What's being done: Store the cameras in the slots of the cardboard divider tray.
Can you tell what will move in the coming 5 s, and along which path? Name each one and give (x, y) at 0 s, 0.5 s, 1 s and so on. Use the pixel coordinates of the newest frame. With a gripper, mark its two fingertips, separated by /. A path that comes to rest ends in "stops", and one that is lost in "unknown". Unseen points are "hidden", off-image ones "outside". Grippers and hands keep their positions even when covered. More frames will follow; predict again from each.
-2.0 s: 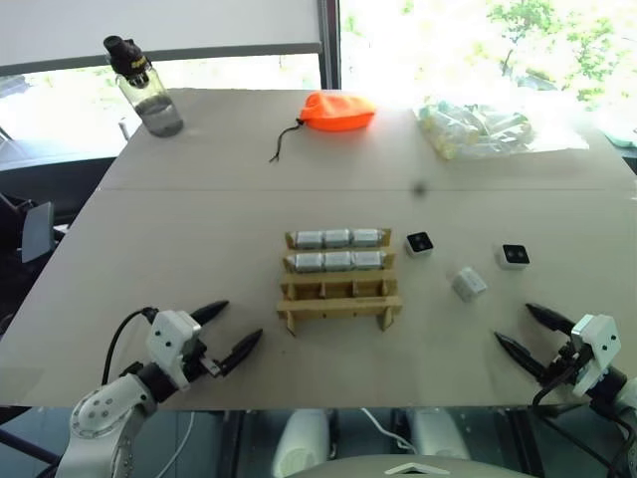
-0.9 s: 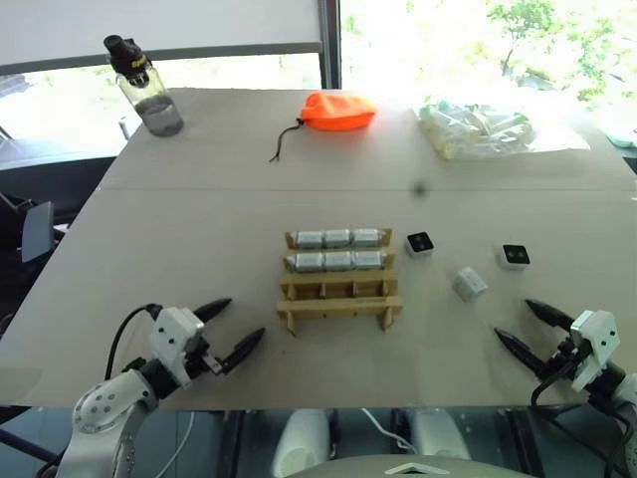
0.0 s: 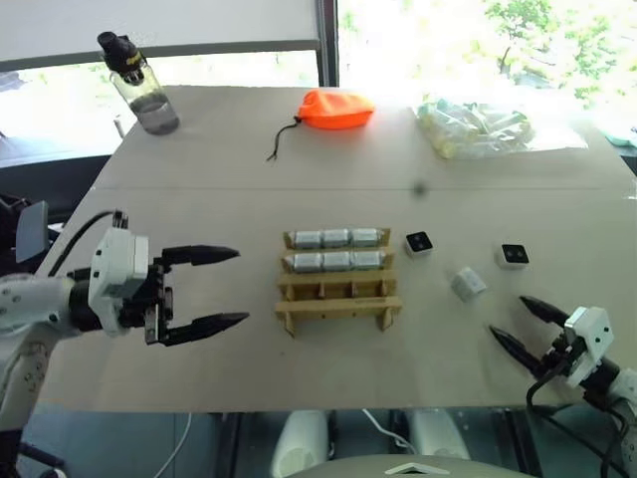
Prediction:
small silver cube camera: (469, 284) (469, 284) (470, 283) (467, 279) (351, 275) (300, 286) (287, 285) (290, 288) (294, 288) (298, 290) (299, 292)
left gripper: (240, 254)/(250, 315) (256, 236)/(258, 304) (257, 240)/(258, 307) (256, 244)/(257, 311) (226, 251)/(235, 312) (205, 266)/(219, 326) (204, 267)/(217, 327) (206, 265)/(219, 325) (208, 263)/(221, 324) stops
right gripper: (489, 326)/(519, 296) (467, 306)/(501, 278) (459, 298)/(487, 277) (463, 287)/(479, 276) (355, 285)/(361, 264) (310, 293)/(313, 269) (296, 293)/(297, 270) (299, 295)/(299, 272) (303, 295)/(304, 272) (309, 300)/(308, 271) (316, 312)/(309, 267)

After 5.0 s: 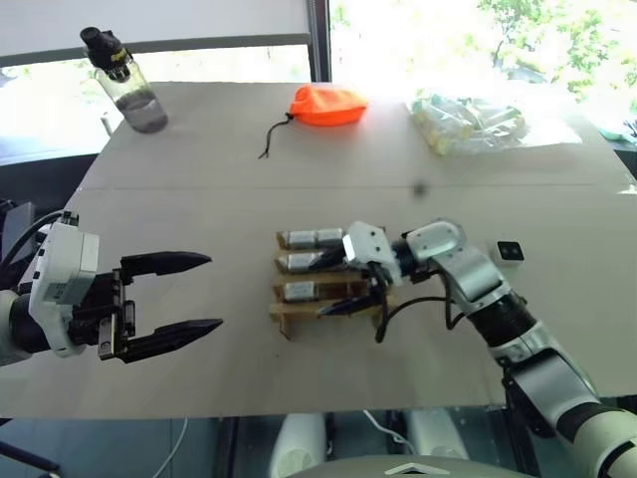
small silver cube camera with black face: (509, 254) hidden (504, 252) (503, 251) (497, 250) (495, 250) (453, 242) (371, 254) (331, 281) stops
left gripper: (212, 259)/(224, 321) (232, 250)/(239, 314) (253, 241)/(254, 305) (253, 242)/(253, 305) (251, 240)/(251, 303) (250, 239)/(250, 302) (250, 237)/(250, 300) (244, 241)/(247, 305) (235, 250)/(240, 315) (234, 255)/(239, 321) (241, 255)/(244, 319)
right gripper: (317, 313)/(309, 267) (403, 260)/(409, 222) (495, 247)/(501, 228) (491, 253)/(511, 241) (482, 255)/(507, 248) (480, 254)/(504, 246) (440, 245)/(459, 233) (365, 261)/(376, 238) (335, 292)/(335, 264) (333, 294)/(330, 269) (356, 281)/(365, 254)

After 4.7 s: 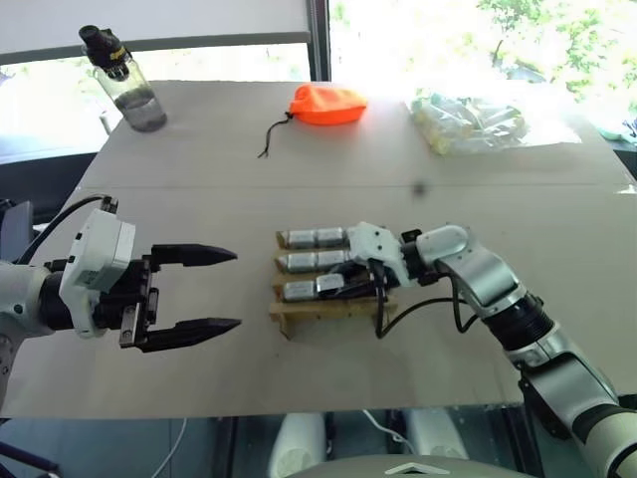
small silver cube camera with black face: (412, 242) (413, 242) (413, 242) (411, 240) (415, 240) (411, 237) (382, 231) (363, 256) (359, 265) (360, 269) (371, 275)
left gripper: (238, 257)/(242, 322) (242, 254)/(245, 318) (247, 251)/(249, 314) (250, 249)/(250, 311) (251, 241)/(251, 303) (268, 230)/(271, 288) (337, 218)/(345, 261) (348, 232)/(352, 268) (349, 245)/(351, 272) (352, 252)/(353, 268) (361, 259)/(362, 277)
right gripper: (331, 296)/(329, 270) (369, 274)/(383, 246) (406, 252)/(437, 223) (398, 253)/(435, 235) (401, 251)/(431, 237) (402, 249)/(422, 232) (383, 248)/(384, 215) (372, 268)/(362, 240) (370, 276)/(358, 250) (370, 282)/(355, 249) (410, 302)/(412, 250)

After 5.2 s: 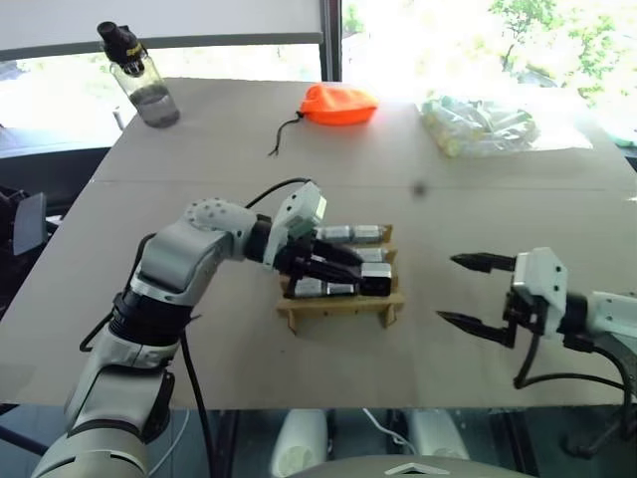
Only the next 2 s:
right gripper: (436, 312)/(450, 258) (488, 345)/(489, 294) (499, 350)/(496, 294) (498, 347)/(495, 290) (498, 345)/(494, 286)

